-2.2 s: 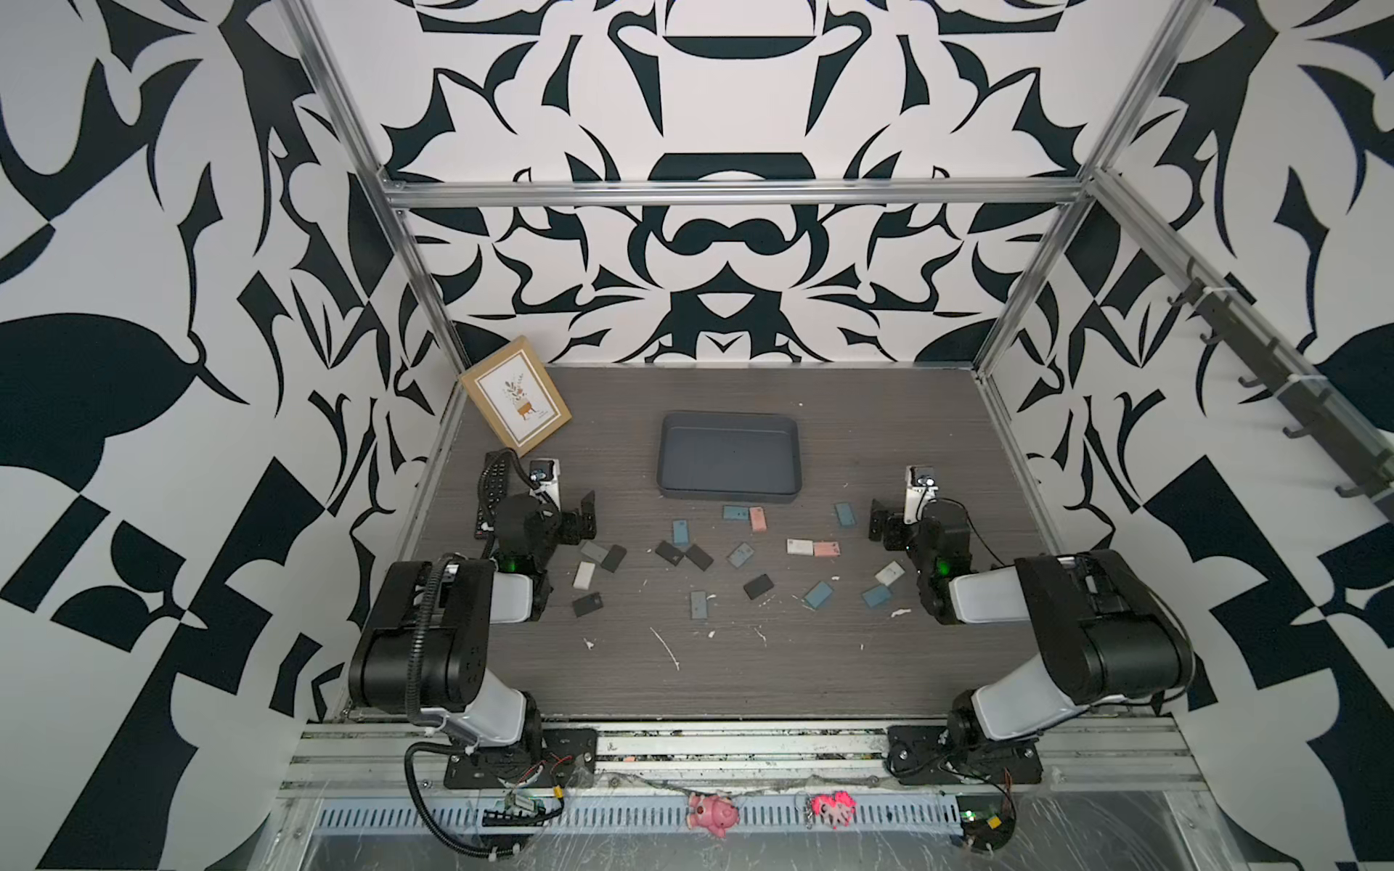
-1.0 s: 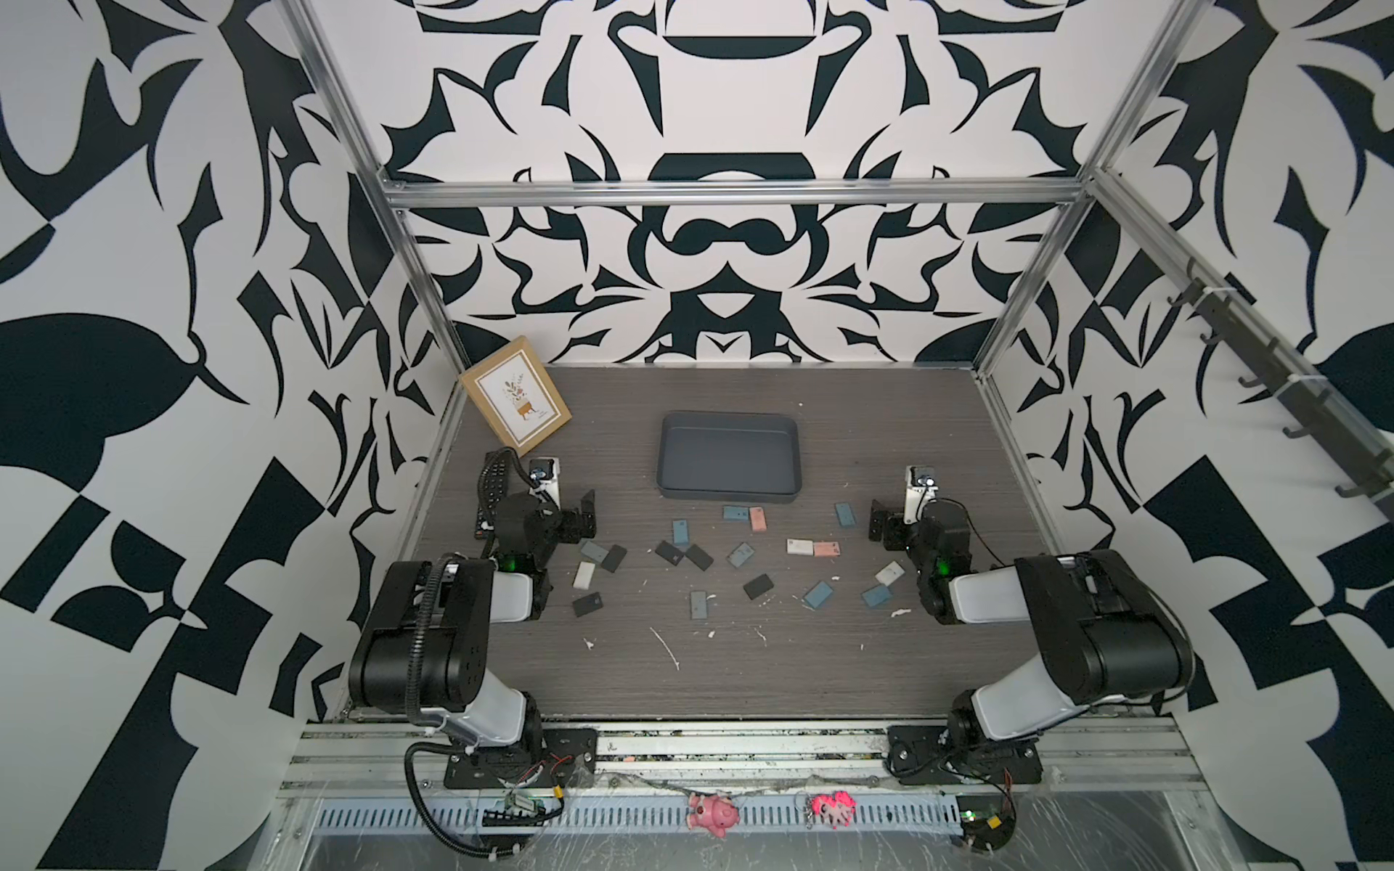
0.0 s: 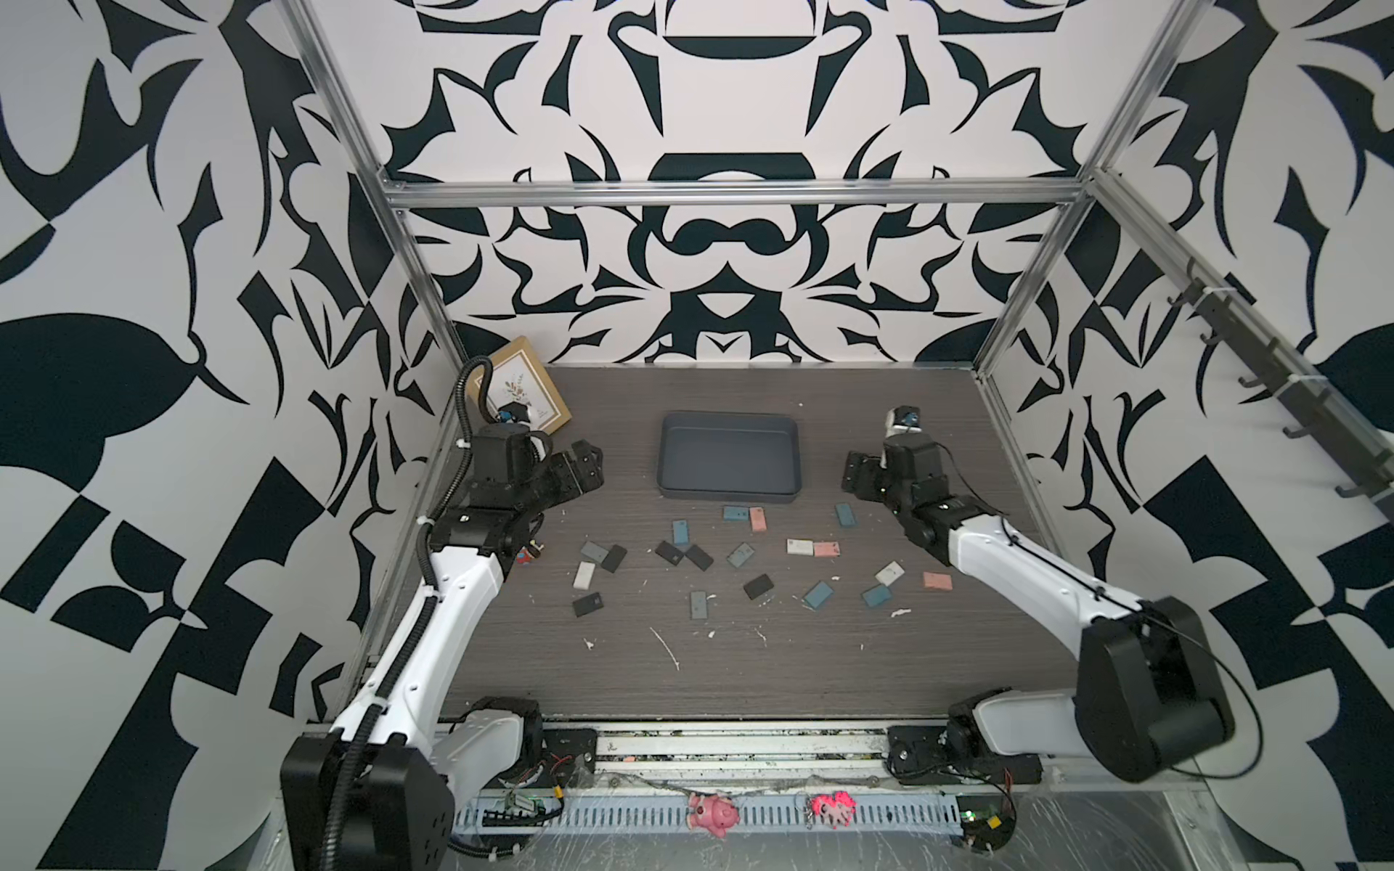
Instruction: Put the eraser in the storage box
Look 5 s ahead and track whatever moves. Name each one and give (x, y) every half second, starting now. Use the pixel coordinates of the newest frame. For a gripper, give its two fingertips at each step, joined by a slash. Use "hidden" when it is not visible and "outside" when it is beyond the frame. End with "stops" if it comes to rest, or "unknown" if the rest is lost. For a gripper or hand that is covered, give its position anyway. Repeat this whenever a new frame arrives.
dark grey storage tray: (730, 455) (730, 455) (730, 455) (749, 447) (769, 440) (767, 449) stops
robot's left gripper: (547, 473)/(598, 452) (586, 508)/(626, 479) (606, 513)/(641, 481) (607, 510)/(641, 478) (608, 507)/(644, 476) (611, 507)/(647, 477) (608, 505)/(646, 476) (605, 506)/(644, 478) (634, 489)/(682, 473) (678, 511)/(728, 503) (678, 510)/(728, 502)
robot's right gripper: (852, 459)/(904, 467) (785, 482)/(818, 484) (786, 478)/(800, 478) (807, 469)/(810, 469) (831, 463)/(832, 463) (831, 471)/(833, 471) (831, 475)/(834, 475) (828, 470)/(846, 470) (838, 464)/(877, 464) (843, 524)/(876, 523) (834, 522)/(864, 522)

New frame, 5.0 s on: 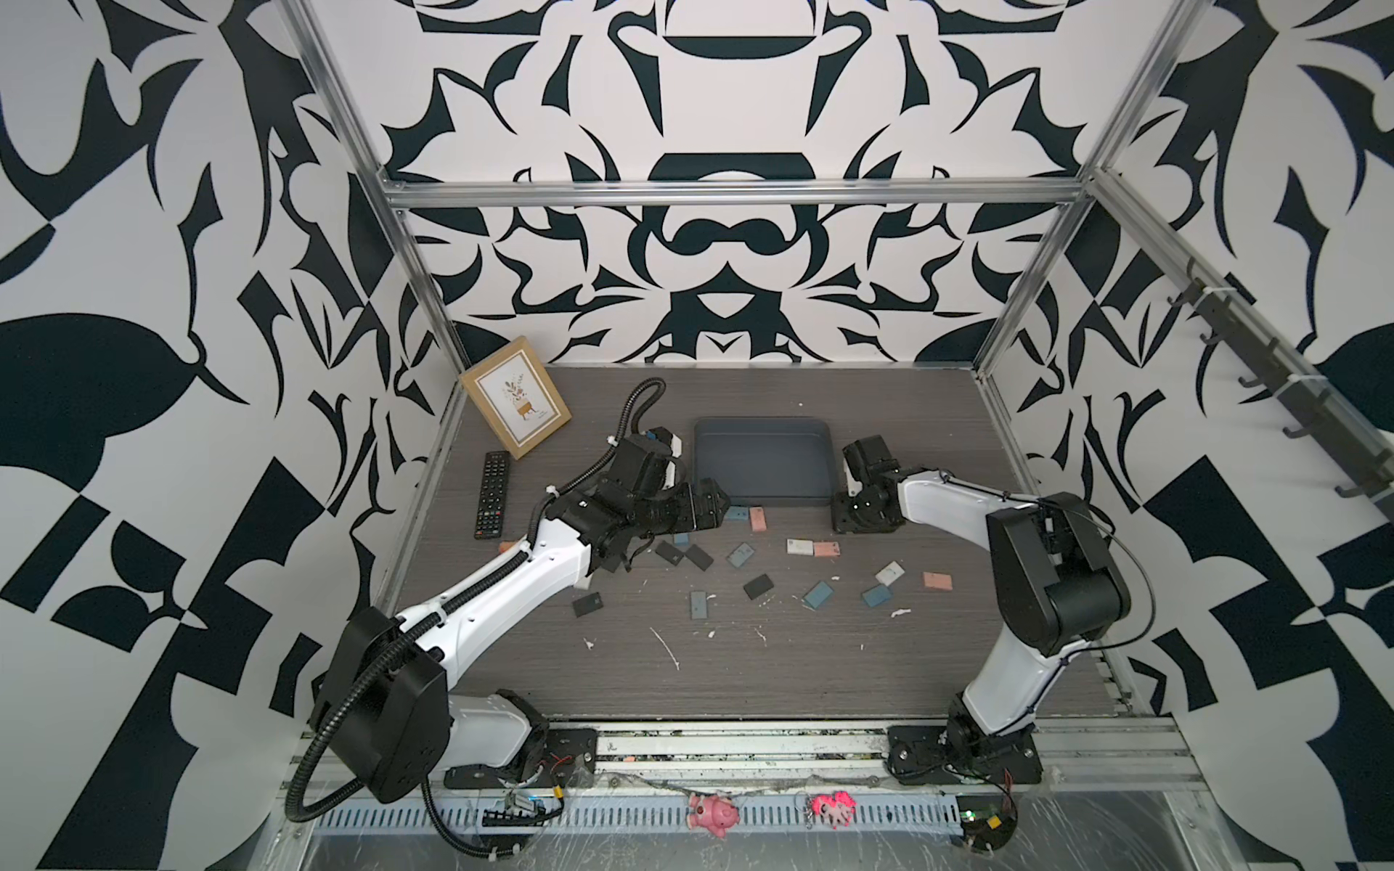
blue eraser: (845, 514) hidden hidden hidden hidden hidden hidden hidden hidden hidden (817, 446)
robot's left gripper: (678, 510)/(728, 502) (677, 510)/(728, 502) (675, 506)/(726, 500) (675, 504)/(726, 499) (675, 504)/(726, 499) (671, 490)/(724, 487) (685, 454)/(738, 455) (700, 477)/(747, 475) stops
robot's right gripper: (834, 522)/(864, 522) (825, 515)/(856, 519) (824, 511)/(856, 519) (833, 514)/(860, 519) (852, 513)/(871, 517) (854, 513)/(867, 515) (846, 440)/(859, 441) (796, 451)/(808, 451) (801, 444)/(813, 444) stops

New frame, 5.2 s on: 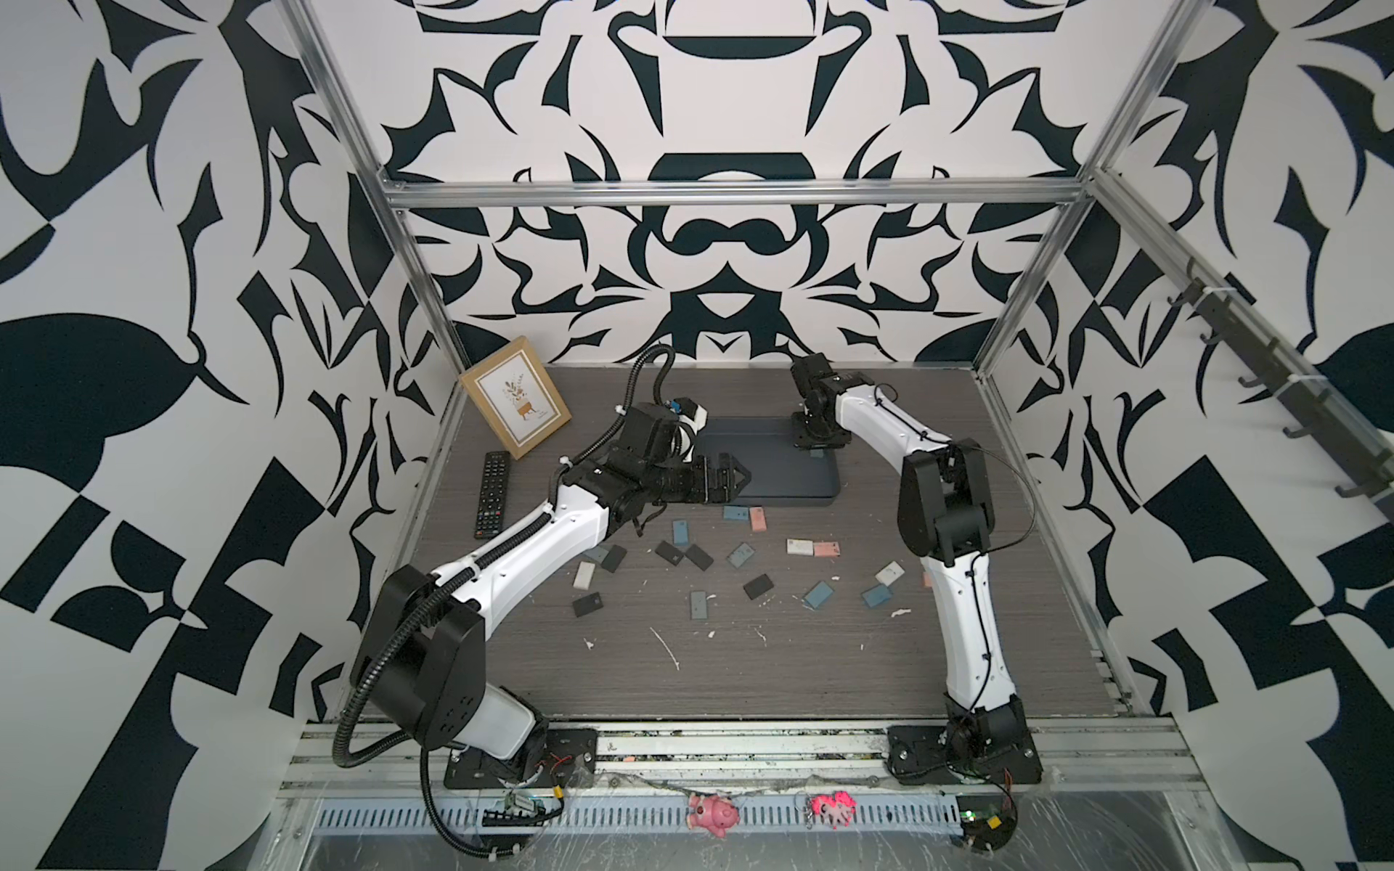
robot's left gripper: (702, 479)/(749, 477) (665, 487)/(718, 486) (604, 526)/(661, 519) (595, 561)/(649, 545) (599, 572)/(652, 555) (597, 568)/(648, 551) (598, 554)/(651, 545) (605, 556)/(643, 553) (609, 564)/(636, 562) (613, 563)/(627, 562) (633, 549)/(646, 549)
robot's right gripper: (805, 442)/(825, 441) (789, 411)/(829, 407) (752, 478)/(805, 464) (753, 539)/(804, 526) (752, 541)/(804, 528) (753, 542)/(805, 530) (755, 542)/(806, 530) (755, 539)/(807, 528) (756, 540)/(808, 530) (756, 540)/(808, 530) (758, 524)/(812, 514)

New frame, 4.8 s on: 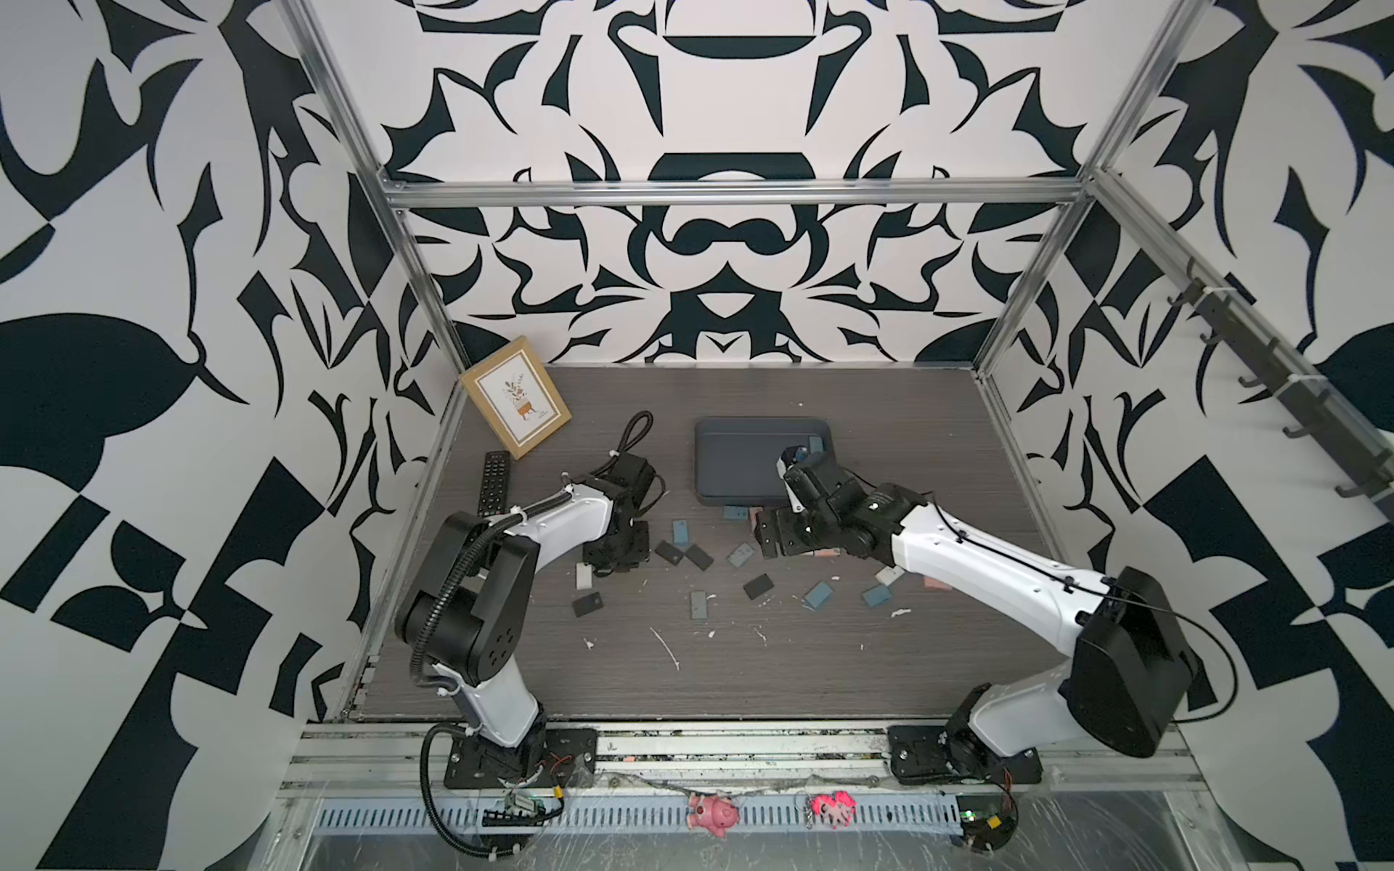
robot's left gripper: (616, 562)/(630, 562) (660, 504)/(673, 504) (735, 450)/(747, 450) (774, 440)/(785, 441) (789, 446)/(800, 445) (792, 447)/(803, 447) (793, 445)/(806, 444) (792, 445)/(809, 444) (791, 443)/(812, 442) stops
robot's right gripper: (756, 535)/(810, 524) (801, 488)/(855, 488) (851, 469)/(904, 480) (851, 466)/(902, 479) (848, 466)/(897, 481) stops

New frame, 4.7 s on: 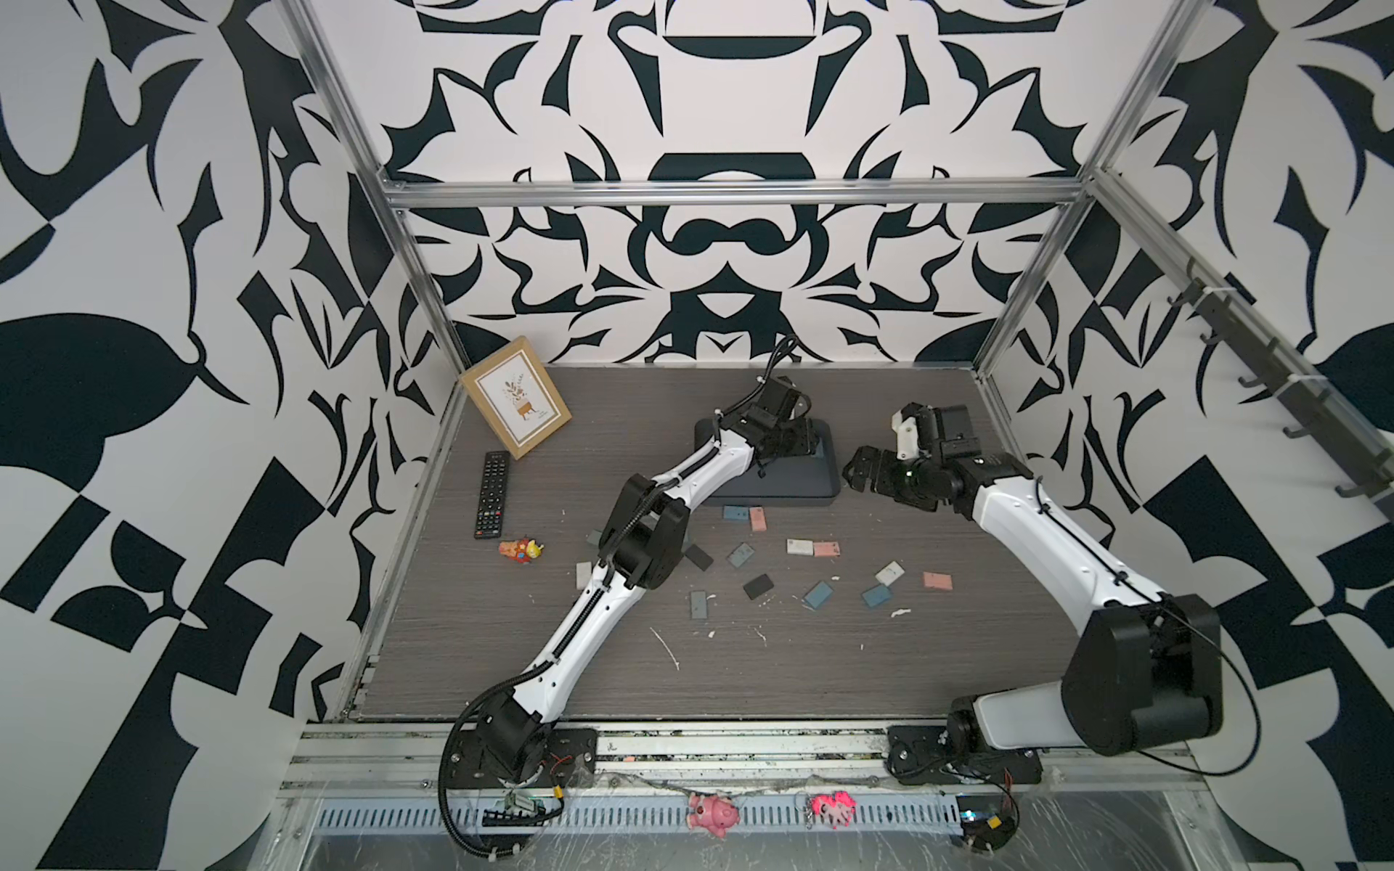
white eraser: (889, 573) (889, 573) (889, 573) hidden hidden hidden hidden hidden (882, 560) (858, 510) (807, 460)
robot's left gripper: (795, 442)/(819, 439) (797, 444)/(822, 440) (791, 446)/(827, 440) (797, 435)/(845, 430) (782, 499)/(832, 500) (777, 516)/(826, 517) (779, 516)/(828, 518) (779, 516)/(828, 518) (780, 516)/(828, 518) (764, 503)/(811, 500) (731, 482)/(773, 470)
robot's right gripper: (845, 472)/(894, 487) (845, 471)/(894, 487) (854, 476)/(904, 493) (876, 531)/(931, 551) (879, 579)/(930, 601) (866, 577)/(910, 598) (869, 569)/(900, 585) (876, 571)/(898, 581) (876, 566)/(891, 571) (860, 506)/(873, 508) (791, 450)/(804, 451)

